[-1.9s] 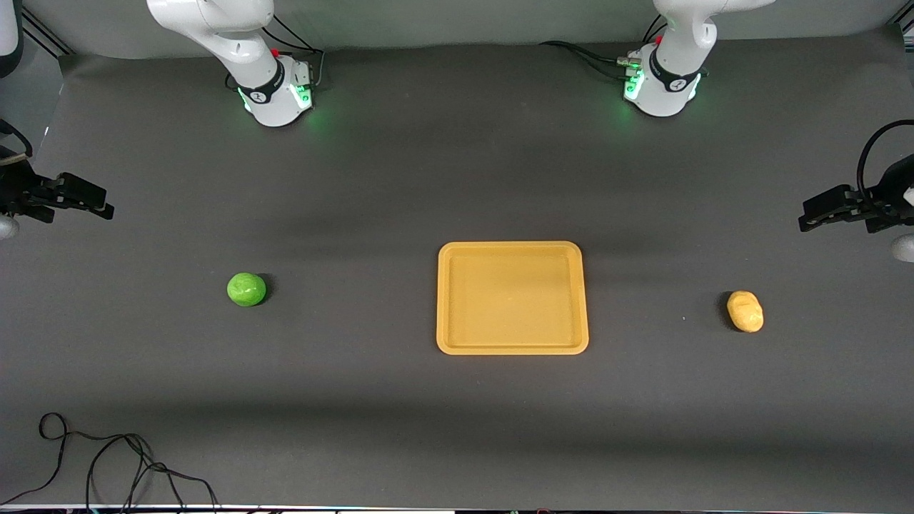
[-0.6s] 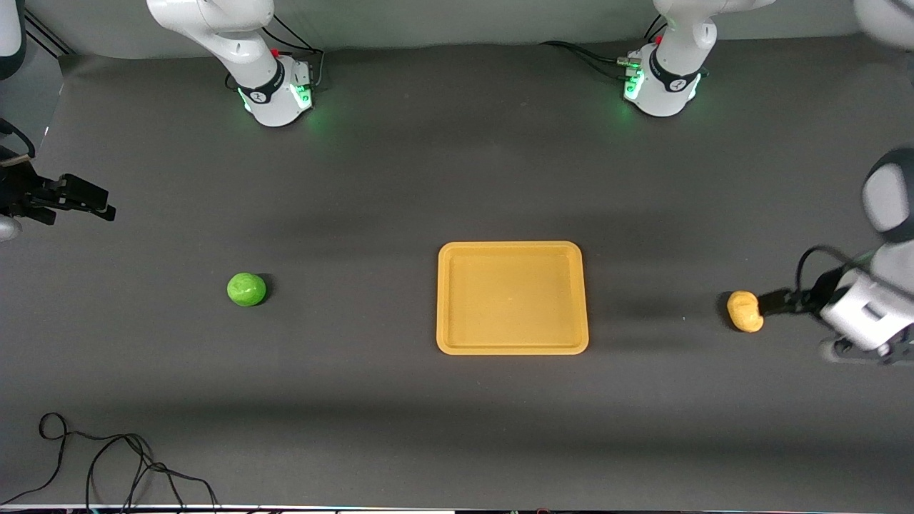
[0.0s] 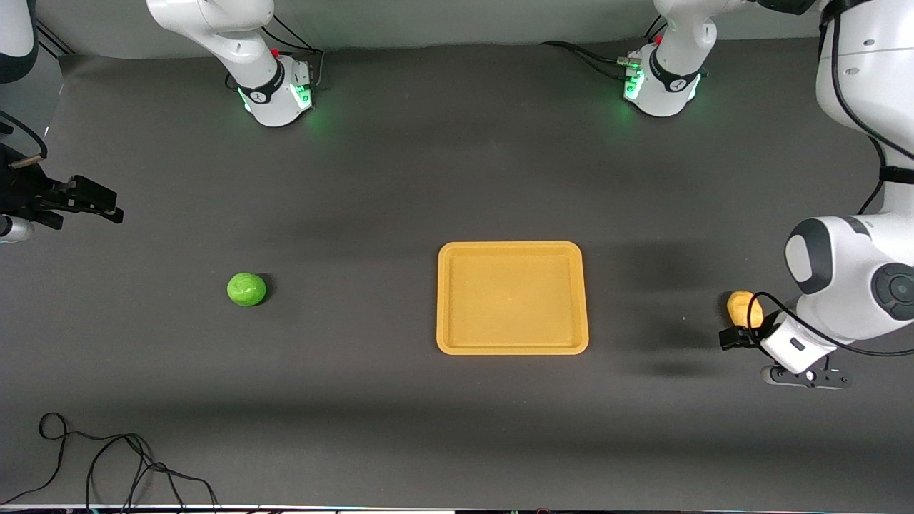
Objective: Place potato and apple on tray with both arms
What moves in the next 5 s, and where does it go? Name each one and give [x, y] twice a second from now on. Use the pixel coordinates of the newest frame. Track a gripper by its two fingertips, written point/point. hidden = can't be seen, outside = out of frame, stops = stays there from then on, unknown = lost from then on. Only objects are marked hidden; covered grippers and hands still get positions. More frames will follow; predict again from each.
yellow potato: [744, 311] [744, 311] [741, 310] [739, 310] [728, 310] [658, 306] [595, 306] [562, 303] [548, 300] stops
robot's left gripper: [726, 346]/[769, 348] [741, 328]/[782, 332] [724, 319]/[761, 322] [723, 317]/[757, 320] [723, 317]/[747, 320] [643, 317]/[668, 317] [585, 316]/[610, 313] [547, 313]/[571, 307] [539, 312]/[563, 306] [535, 314]/[568, 305] [549, 317]/[589, 306]

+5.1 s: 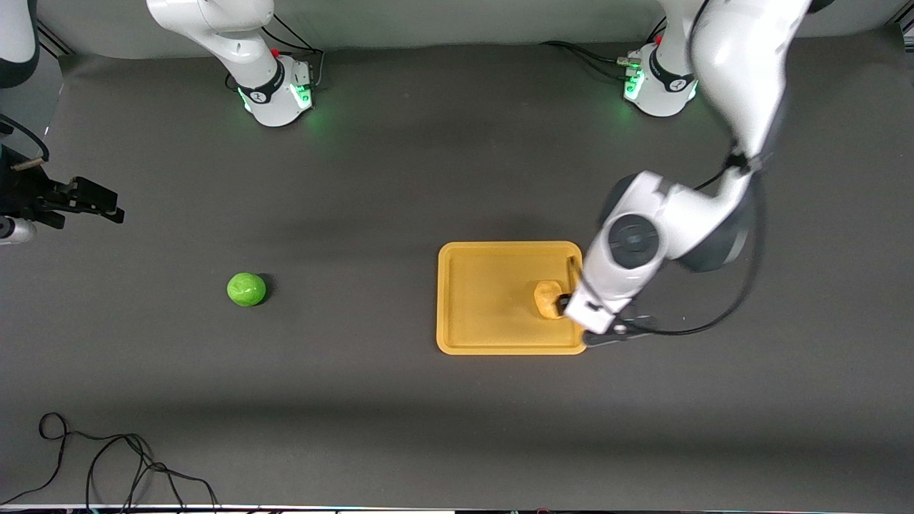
green apple: [246, 290] [246, 290] [246, 290] [246, 290] [246, 290] [234, 293] [205, 298] [318, 303] [433, 289] [490, 288] [491, 296]
robot's left gripper: [569, 312]/[610, 302] [713, 272]/[769, 272] [798, 251]/[855, 259] [813, 245]/[873, 252] [815, 243]/[875, 250] [826, 236]/[888, 242] [820, 225]/[882, 232] [817, 219]/[878, 228] [811, 219]/[873, 228] [814, 220]/[878, 229] [817, 220]/[882, 228]
robot's right gripper: [65, 223]/[119, 218] [110, 256]/[158, 252] [186, 283]/[226, 281] [218, 288]/[254, 287] [227, 290]/[261, 289] [220, 293]/[250, 292] [180, 301]/[217, 298] [309, 303]/[348, 303] [427, 289]/[463, 294] [469, 292]/[502, 294] [473, 299]/[505, 299]

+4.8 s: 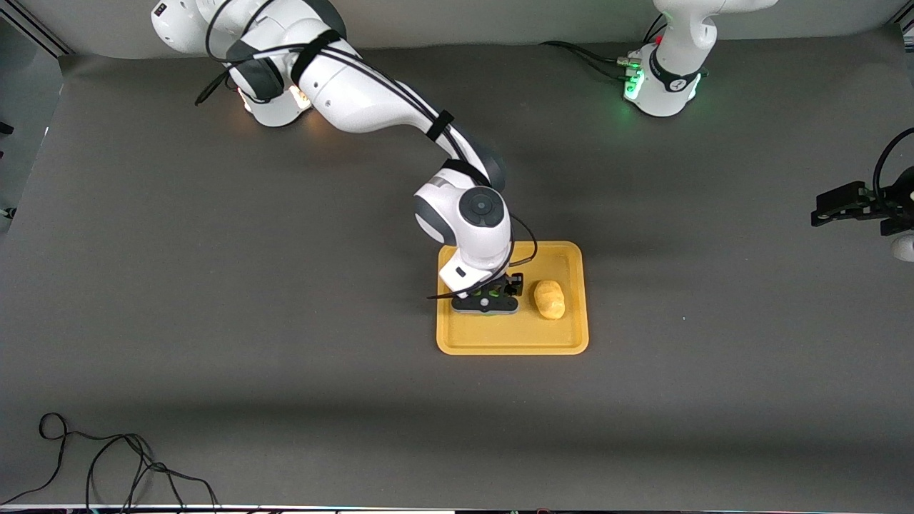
robot's right gripper: [471, 299]/[504, 299] [473, 298]/[504, 299] [472, 299]/[506, 300] [463, 288]/[505, 290] [362, 279]/[414, 284] [174, 257]/[233, 254] [79, 229]/[136, 228] [49, 230]/[105, 230] [54, 229]/[111, 228] [63, 223]/[117, 222] [68, 222]/[121, 220]

